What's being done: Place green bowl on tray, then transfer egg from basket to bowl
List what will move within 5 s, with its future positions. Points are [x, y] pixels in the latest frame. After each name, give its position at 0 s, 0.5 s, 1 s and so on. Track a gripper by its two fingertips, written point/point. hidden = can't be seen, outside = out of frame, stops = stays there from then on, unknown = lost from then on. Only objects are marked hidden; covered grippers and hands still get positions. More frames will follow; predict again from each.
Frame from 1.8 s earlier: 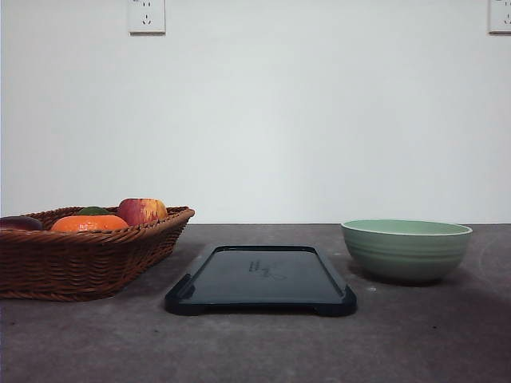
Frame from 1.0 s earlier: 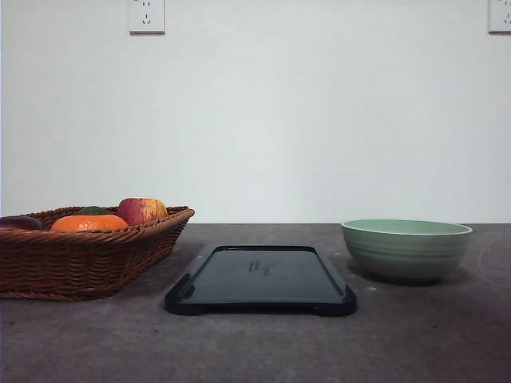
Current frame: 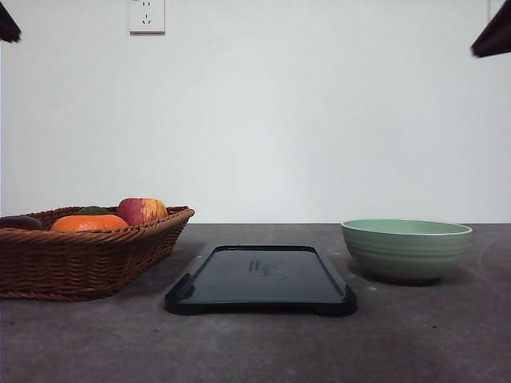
green bowl: [406, 251] [406, 251] [406, 251] [406, 251] [406, 251] [406, 248] [405, 230] [404, 211] [359, 217] [311, 223] [263, 229]
robot's left gripper: [12, 33]/[12, 33] [40, 67]/[46, 62] [34, 71]/[55, 56] stops
robot's right gripper: [476, 44]/[477, 45] [430, 96]/[437, 99] [436, 102]/[457, 109] [444, 118]/[470, 126] [434, 168]/[460, 173] [451, 216]/[478, 221] [461, 252]/[461, 252] [450, 214]/[450, 214] [379, 163]/[379, 163] [322, 199]/[322, 199] [301, 227]/[301, 227]

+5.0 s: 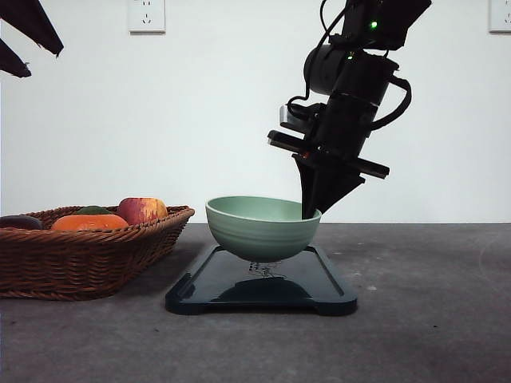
green bowl: [263, 229] [256, 244] stops
robot's left gripper: [34, 71]/[56, 55] [34, 71]/[56, 55] [32, 73]/[55, 56] [32, 73]/[55, 56] [37, 70]/[60, 53] [55, 142]/[92, 121] [73, 167]/[111, 155] [70, 214]/[110, 206] [78, 237]/[117, 230] [79, 245]/[117, 239] [84, 254]/[112, 250]
robot's right gripper: [301, 227]/[301, 227] [293, 240]/[309, 243] [300, 178]/[318, 181] [313, 137]/[331, 141] [388, 132]/[408, 135] [422, 153]/[443, 155] stops

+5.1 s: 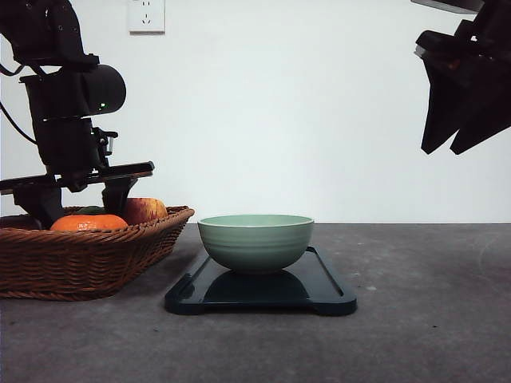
brown egg: hidden hidden [91, 193] [137, 135] [194, 106] [221, 148] [235, 199] [251, 229] [256, 232] hidden hidden
robot's left gripper: [84, 255]/[109, 251] [89, 254]/[104, 252] [90, 216]/[104, 214] [140, 134]/[154, 130] [203, 114]/[223, 106] [224, 162]/[243, 155] [238, 210]/[258, 204] [253, 244]/[273, 240] [261, 245]/[282, 241] [258, 245]/[286, 241] [250, 150]/[277, 141]

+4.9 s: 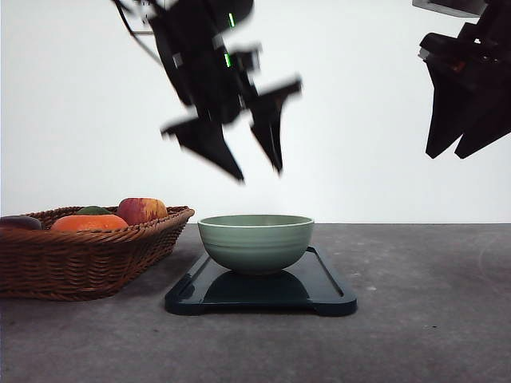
robot's left gripper: [254, 183]/[281, 176] [197, 117]/[224, 108] [76, 150]/[105, 141] [82, 143]/[83, 143] [82, 144]/[82, 144] [39, 102]/[40, 102] outside outside stops
robot's right gripper: [426, 157]/[447, 159] [425, 156]/[446, 158] [422, 152]/[443, 154] [435, 158]/[437, 159] [428, 153]/[429, 153] [428, 153]/[429, 153] [428, 153]/[429, 153] [428, 153]/[429, 153] [428, 153]/[429, 153] outside outside

